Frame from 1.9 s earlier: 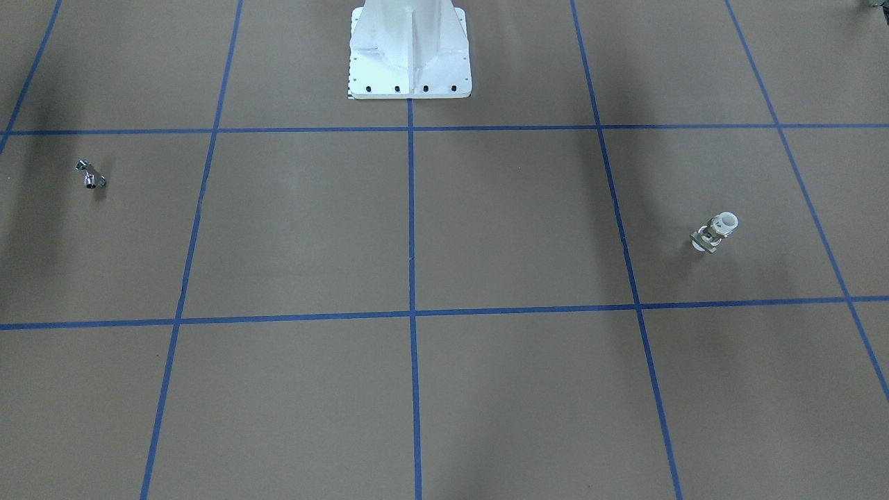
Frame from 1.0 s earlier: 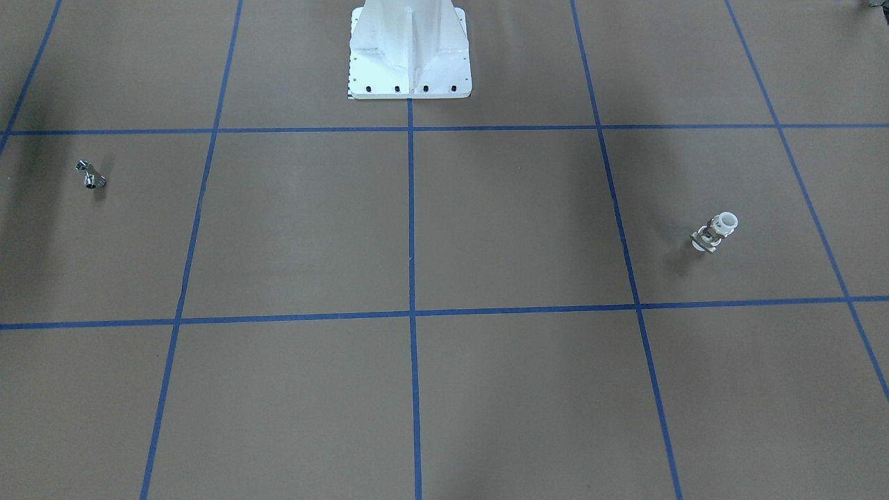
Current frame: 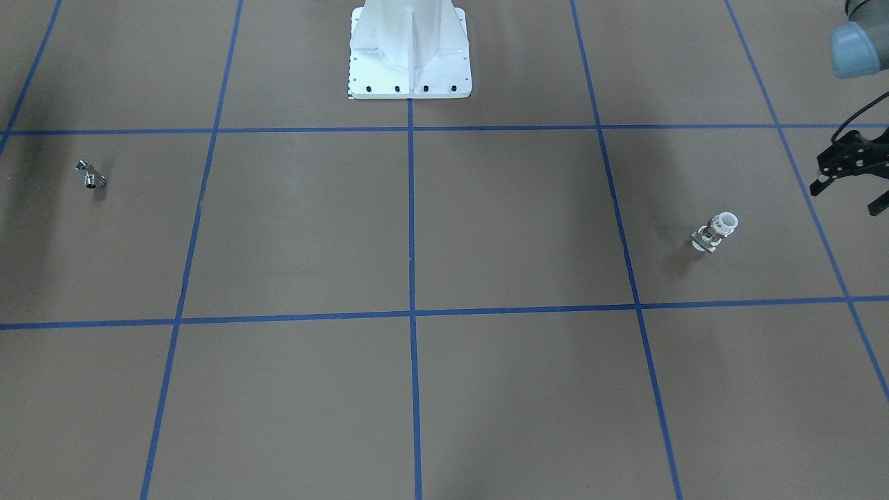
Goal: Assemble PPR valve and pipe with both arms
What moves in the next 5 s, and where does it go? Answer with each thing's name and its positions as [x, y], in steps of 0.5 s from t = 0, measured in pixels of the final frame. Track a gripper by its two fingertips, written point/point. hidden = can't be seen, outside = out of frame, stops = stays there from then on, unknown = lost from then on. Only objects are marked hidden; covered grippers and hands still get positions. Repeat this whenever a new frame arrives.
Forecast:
white PPR valve: [714, 233] [714, 233] [714, 233] [712, 233] [708, 232] [708, 233] [708, 233] [656, 241] [601, 250] [523, 243] [446, 236]
robot's left gripper: [871, 213]/[816, 194] [765, 223]/[717, 209] [734, 226]/[689, 213] [733, 229]/[691, 216] [723, 229]/[698, 222] [722, 229]/[700, 223] [721, 229]/[699, 222] [703, 240]/[679, 233] [613, 246]/[590, 240] [499, 223]/[475, 220] [430, 223]/[406, 222]

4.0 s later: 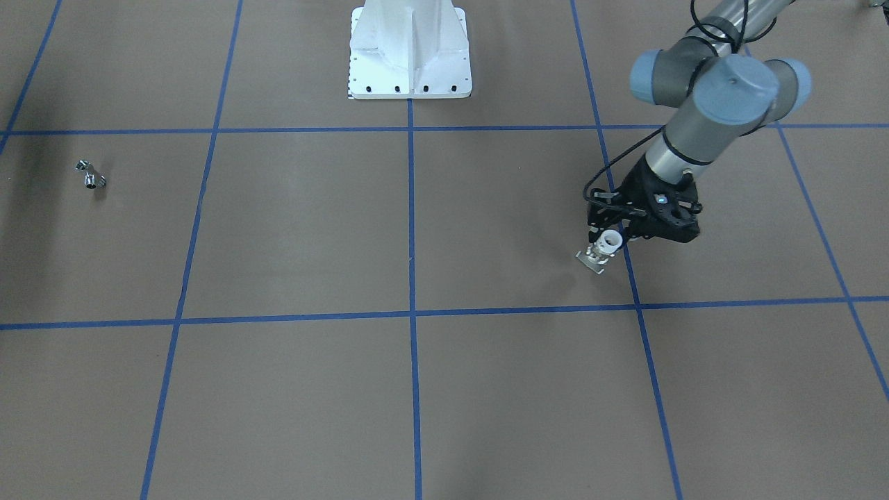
white PPR valve: [601, 250] [524, 243] [447, 237] [408, 232] [408, 229] stops
robot's left gripper: [614, 246]/[591, 240] [500, 223]/[476, 220] [430, 224]/[406, 222] [420, 218]/[396, 217] [420, 219]/[396, 217] [423, 216]/[389, 213] [448, 212]/[397, 206] [541, 189]/[487, 177] [715, 181]/[656, 160] outside outside
robot's right gripper: outside outside outside outside outside outside outside outside outside [36, 203]/outside [98, 193]/[43, 197]

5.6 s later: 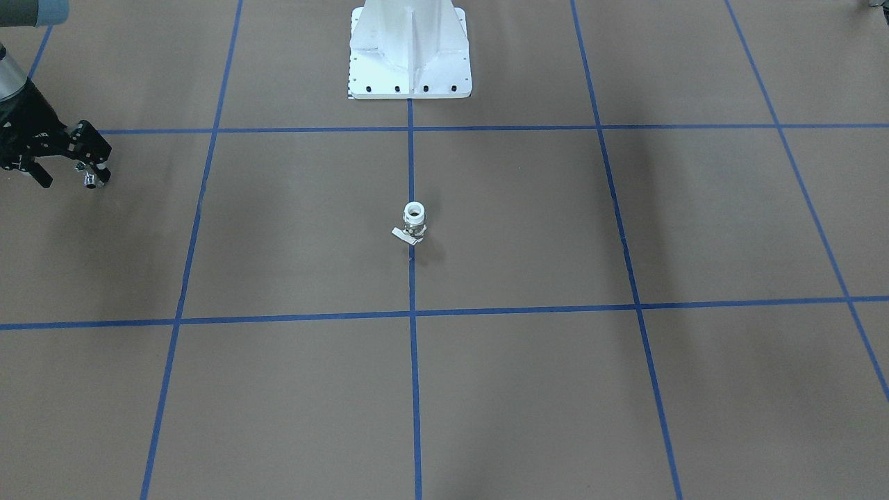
small chrome pipe fitting: [90, 175] [90, 175] [90, 175] [90, 175] [90, 175] [90, 175] [107, 193] [129, 217] [152, 240] [256, 223] [360, 207]
robot's right gripper: [105, 173]/[51, 179] [102, 170]/[49, 178] [106, 173]/[54, 182] [108, 169]/[63, 178] [111, 168]/[73, 176] [100, 167]/[81, 172] [103, 170]/[87, 174] [123, 195]/[106, 199] [191, 250]/[173, 252] [332, 274]/[314, 272] [409, 220]/[391, 214]

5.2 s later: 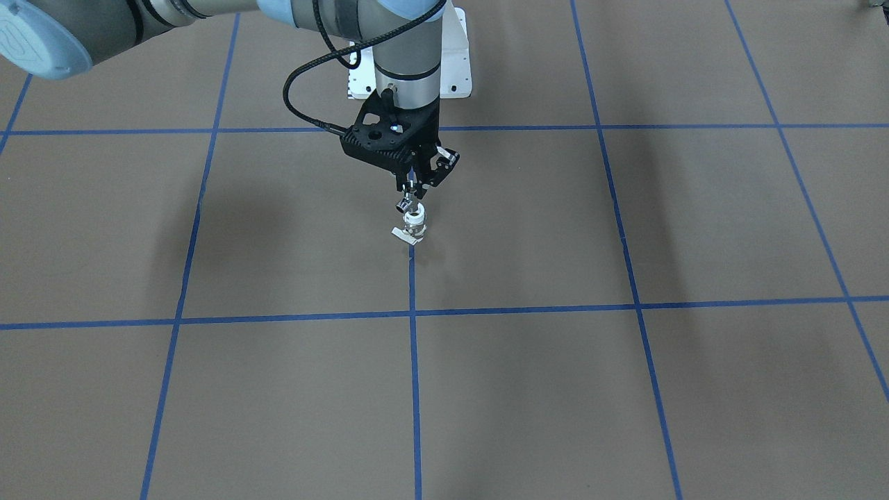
robot's right gripper: [420, 203]/[404, 197] [420, 197]/[405, 190] [423, 203]/[407, 196] [424, 204]/[408, 198] [423, 208]/[408, 202] [423, 206]/[408, 200] [423, 206]/[408, 200] [438, 206]/[394, 191] [440, 208]/[388, 192] [382, 239]/[322, 223] [194, 287]/[121, 279]

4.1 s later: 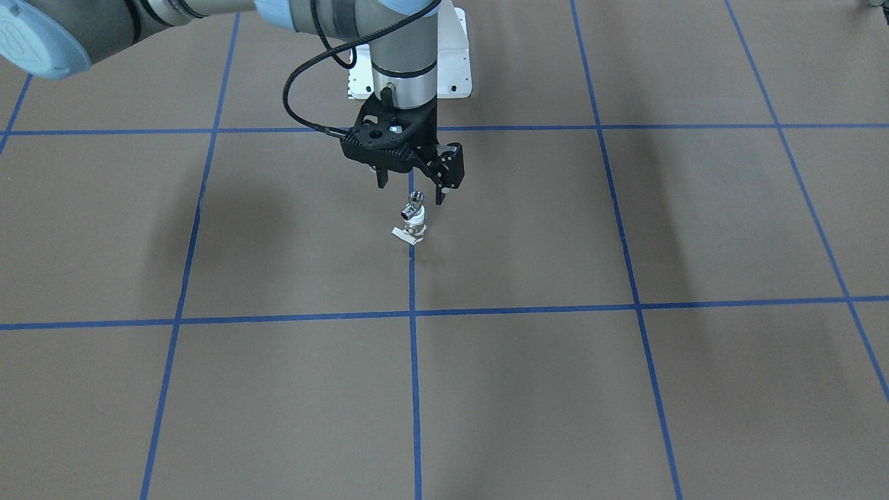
robot's right gripper: [433, 213]/[379, 196] [348, 253]/[286, 236] [128, 294]/[51, 291] outside outside outside outside outside outside stops

